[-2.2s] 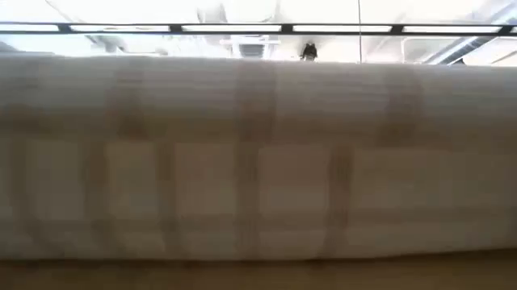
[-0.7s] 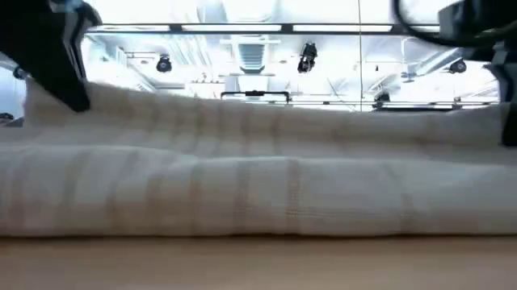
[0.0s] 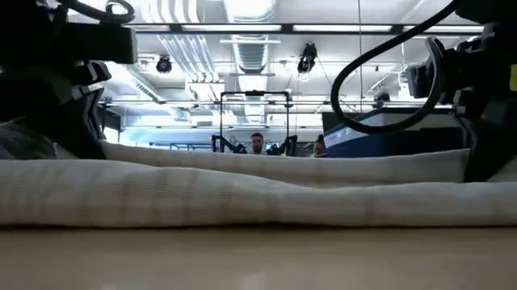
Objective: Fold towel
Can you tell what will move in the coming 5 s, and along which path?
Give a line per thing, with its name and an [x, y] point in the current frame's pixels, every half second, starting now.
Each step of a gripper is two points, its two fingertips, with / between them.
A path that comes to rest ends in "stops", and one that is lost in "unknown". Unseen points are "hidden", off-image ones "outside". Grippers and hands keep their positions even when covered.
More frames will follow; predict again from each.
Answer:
white plaid towel: [258, 192] [258, 195] [258, 196] [258, 197] [258, 198] [258, 201] [258, 202] [258, 204] stops
left gripper: [101, 163]/[106, 159] [113, 139]/[120, 125] [129, 158]/[140, 146] [95, 184]/[114, 177] [123, 166]/[123, 130] [120, 181]/[127, 155] [96, 187]/[115, 180] [92, 186]/[107, 180] [87, 187]/[97, 179] [103, 135]/[100, 106] [114, 110]/[103, 67]
right gripper: [470, 184]/[467, 177] [474, 155]/[457, 138] [439, 160]/[413, 151] [436, 186]/[408, 184] [387, 162]/[385, 137] [412, 182]/[402, 158] [450, 147]/[421, 118] [412, 142]/[391, 119] [367, 193]/[359, 189] outside outside

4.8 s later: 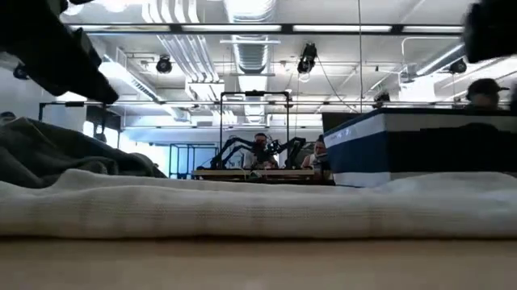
white plaid towel: [258, 207] [258, 207] [258, 207] [258, 207] [269, 204] [311, 193] [331, 179] [334, 170] [326, 165] [311, 161] [276, 161]
left gripper: [113, 103]/[103, 63] [115, 120]/[103, 74] [125, 136]/[109, 85] [134, 152]/[116, 97] [254, 170]/[247, 143] [392, 198]/[410, 193] [293, 140]/[301, 136] [243, 129]/[247, 124] [226, 149]/[231, 142] [185, 166]/[194, 159] [75, 177]/[96, 169]
right gripper: outside outside outside [501, 185]/[509, 179] [508, 146]/[512, 139] [515, 52]/[515, 47] [503, 29]/[507, 24] [438, 31]/[445, 29] [340, 49]/[348, 54] [253, 60]/[264, 71] [216, 46]/[229, 58]

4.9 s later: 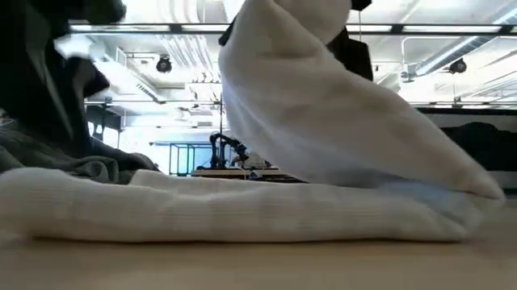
white plaid towel: [279, 161] [267, 163] [252, 169] [237, 174] [234, 183] [234, 200] [234, 190] [300, 187] [322, 184] [406, 179] [436, 177]
left gripper: [73, 173]/[95, 165] [82, 192]/[101, 184] [76, 185]/[95, 178] [70, 179]/[90, 172] [69, 129]/[103, 108] [69, 179]/[113, 165] [163, 119]/[109, 121] [100, 187]/[104, 169] [131, 117]/[76, 112] [112, 125]/[62, 117] [114, 124]/[64, 117]
right gripper: [220, 44]/[233, 56] [201, 51]/[216, 63] [191, 54]/[218, 79] [181, 58]/[219, 96] [269, 80]/[282, 101] [325, 187]/[317, 166] [247, 74]/[311, 71] [346, 158]/[337, 147] [252, 98]/[283, 84] [343, 137]/[331, 125] outside

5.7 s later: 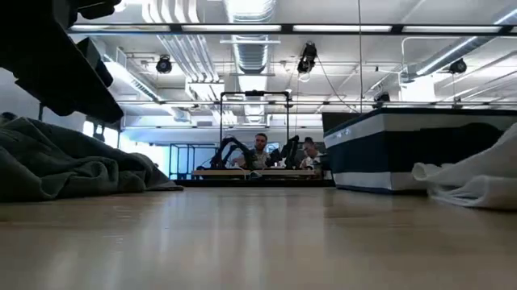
white plaid towel: [478, 176] [469, 176] [460, 177] stops
orange towel: hidden hidden hidden hidden hidden [174, 153] [183, 147] [200, 145] [209, 156] [214, 168] [214, 168]
left gripper: [118, 122]/[66, 116] [91, 101]/[80, 82] [65, 79]/[95, 48] [35, 66]/[62, 32] [43, 80]/[60, 41] outside outside outside outside [97, 142]/[102, 137] [81, 150]/[87, 145]
right gripper: outside outside outside [394, 181]/[372, 165] [385, 184]/[365, 167] [294, 88]/[284, 75] [241, 52]/[236, 41] [264, 79]/[259, 71] [297, 107]/[293, 103] [315, 131]/[310, 126] [316, 132]/[311, 127]

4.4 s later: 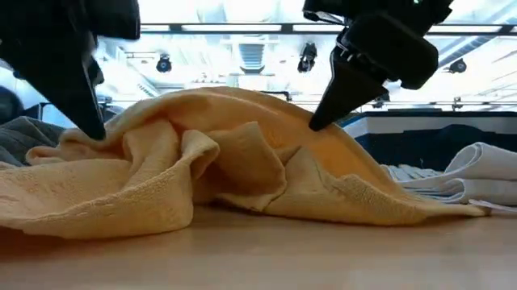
orange towel: [214, 168] [214, 168] [214, 169] [218, 167] [235, 153] [235, 160] [226, 176] [226, 178] [226, 182] stops
left gripper: [100, 140]/[105, 135] [84, 148]/[90, 144] [68, 156]/[76, 152] [60, 149]/[69, 145] [88, 80]/[95, 75] [85, 71]/[92, 68] [78, 94]/[67, 86] [113, 117]/[79, 100] [124, 183]/[138, 173] [149, 213]/[168, 200] [159, 204]/[176, 191]
right gripper: [315, 130]/[310, 126] [316, 132]/[310, 127] [316, 133]/[311, 128] [321, 126]/[315, 120] [343, 83]/[336, 77] [344, 81]/[337, 77] [327, 104]/[326, 87] [314, 146]/[326, 102] [323, 207]/[327, 186] [320, 206]/[325, 193] [322, 201]/[324, 188]

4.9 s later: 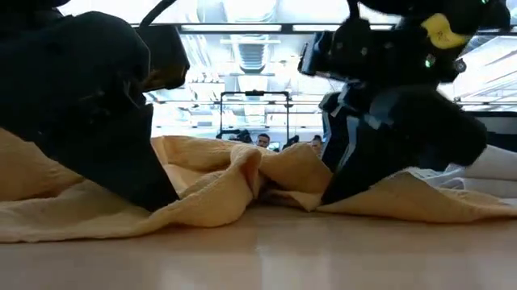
orange towel: [230, 185] [221, 172] [212, 160] [222, 160] [237, 163] [241, 169] [229, 179] [249, 162] [251, 168] [246, 182] [242, 193]
left gripper: [163, 216]/[181, 203] [140, 155]/[158, 144] [118, 94]/[135, 84] [78, 85]/[94, 76] [34, 89]/[48, 80] [6, 91]/[16, 82] [1, 89]/[3, 81] [0, 82]/[13, 77] [16, 88]/[36, 81] [36, 97]/[60, 88] [53, 105]/[79, 93]
right gripper: [322, 205]/[325, 192] [325, 188]/[321, 174] [329, 171]/[317, 157] [323, 141]/[310, 126] [316, 107]/[303, 91] [355, 105]/[343, 87] [467, 148]/[454, 129] [511, 128]/[509, 118] [458, 133]/[462, 120] [384, 148]/[392, 130] [325, 160]/[337, 137]

